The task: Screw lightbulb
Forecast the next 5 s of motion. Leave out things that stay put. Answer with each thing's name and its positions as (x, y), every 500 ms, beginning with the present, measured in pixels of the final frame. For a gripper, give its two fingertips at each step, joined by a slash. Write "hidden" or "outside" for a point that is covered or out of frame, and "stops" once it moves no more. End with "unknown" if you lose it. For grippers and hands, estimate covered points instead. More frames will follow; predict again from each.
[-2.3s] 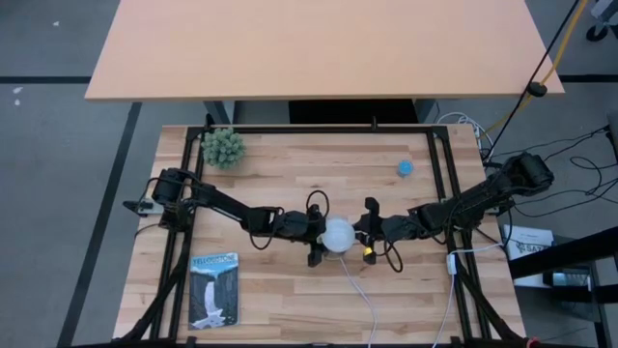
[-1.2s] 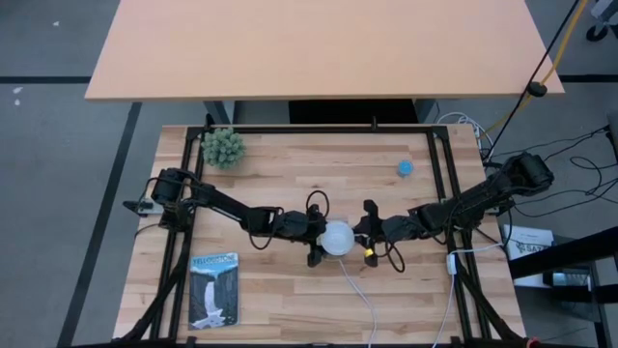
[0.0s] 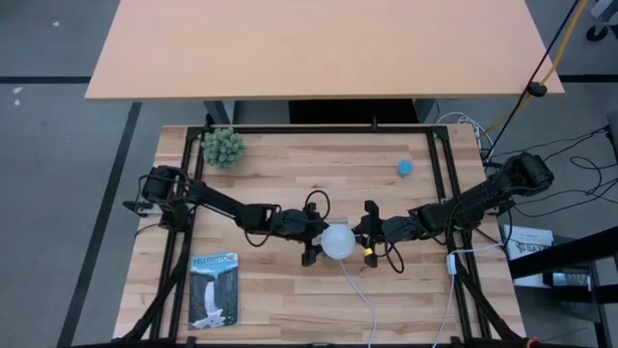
white lightbulb: (338, 242) (339, 242) (340, 244) (362, 269) (399, 305) (408, 316) (410, 321) stops
robot's right gripper: (343, 238)/(344, 235) (344, 241)/(344, 238) (343, 232)/(343, 230) (342, 227)/(342, 227) (365, 213)/(365, 213) (375, 212)/(375, 212) (375, 214)/(375, 214) (374, 217)/(374, 217) (382, 216)/(382, 216) (422, 254)/(422, 254) (435, 299)/(435, 299)

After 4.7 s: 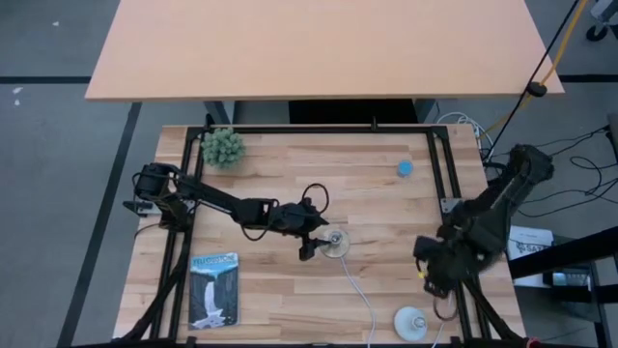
white lightbulb: (411, 324) (411, 323) (397, 306) (374, 276) (367, 266) (362, 260) (362, 260) (364, 259) (365, 255) (365, 233) (364, 211)
robot's right gripper: (430, 271)/(430, 271) (432, 321)/(432, 321) (410, 330)/(410, 330) (393, 264)/(393, 264) (386, 258)/(386, 258) (371, 258)/(372, 251) (365, 261)/(366, 245) (363, 258)/(363, 249) (369, 251)/(370, 242) (376, 218)/(379, 210) (371, 209)/(377, 204)

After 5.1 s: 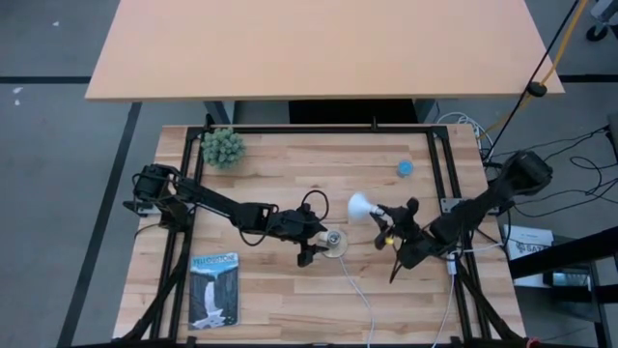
white lightbulb: (364, 207) (361, 220) (358, 231) (356, 232) (353, 231) (351, 218) (338, 215) (320, 226) stops
robot's left gripper: (326, 230)/(328, 248) (326, 230)/(328, 248) (326, 230)/(328, 248) (326, 230)/(328, 248) (325, 227)/(327, 245) (319, 215)/(324, 233) (323, 216)/(325, 235) (304, 221)/(306, 240) (312, 222)/(314, 239) (318, 222)/(318, 240) (317, 225)/(317, 243)
robot's right gripper: (371, 212)/(377, 207) (369, 231)/(373, 225) (368, 245)/(371, 236) (367, 243)/(369, 232) (358, 242)/(360, 231) (359, 226)/(361, 218) (336, 221)/(338, 212) (314, 241)/(315, 231) stops

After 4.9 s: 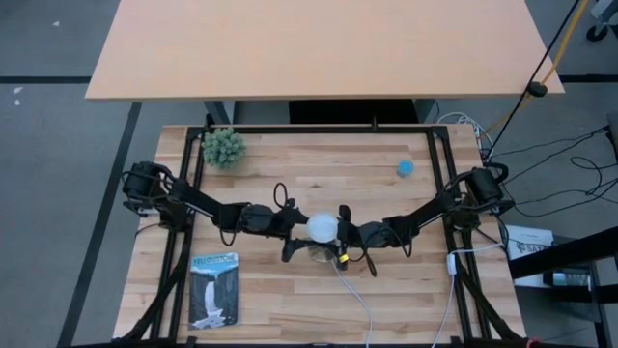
round lamp socket base with white cord: (323, 246) (323, 247) (323, 247) (323, 247) (324, 246) (324, 246) (325, 245) (326, 245) (326, 245) (326, 245) (337, 245)
robot's left gripper: (317, 224)/(317, 243) (317, 229)/(316, 248) (316, 235)/(315, 254) (317, 230)/(316, 248) (316, 235)/(316, 245) (316, 235)/(316, 245) (317, 235)/(317, 244) (318, 234)/(317, 244) (317, 235)/(317, 244) (317, 235)/(317, 244) (324, 238)/(324, 247)

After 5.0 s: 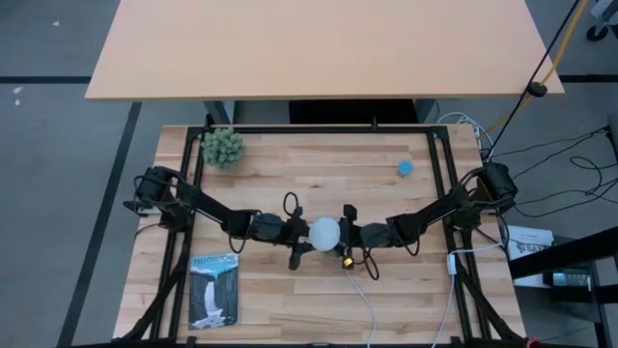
white lightbulb: (324, 234) (328, 232) (330, 232) (332, 232) (336, 233) (339, 232) (339, 230) (339, 228) (335, 213) (326, 184) (318, 155)
robot's left gripper: (324, 238)/(324, 247) (325, 233)/(326, 242) (327, 233)/(327, 243) (328, 233)/(329, 242) (329, 232)/(329, 241) (331, 231)/(331, 240) (330, 231)/(331, 241) (330, 232)/(331, 241) (330, 232)/(330, 241) (329, 233)/(329, 242) (319, 217)/(320, 226)
robot's right gripper: (322, 243)/(323, 230) (323, 244)/(324, 231) (322, 245)/(322, 232) (328, 244)/(328, 231) (338, 248)/(338, 235) (338, 243)/(339, 231) (338, 241)/(339, 228) (338, 239)/(341, 224) (335, 238)/(338, 222) (336, 238)/(339, 222) (353, 228)/(356, 212)

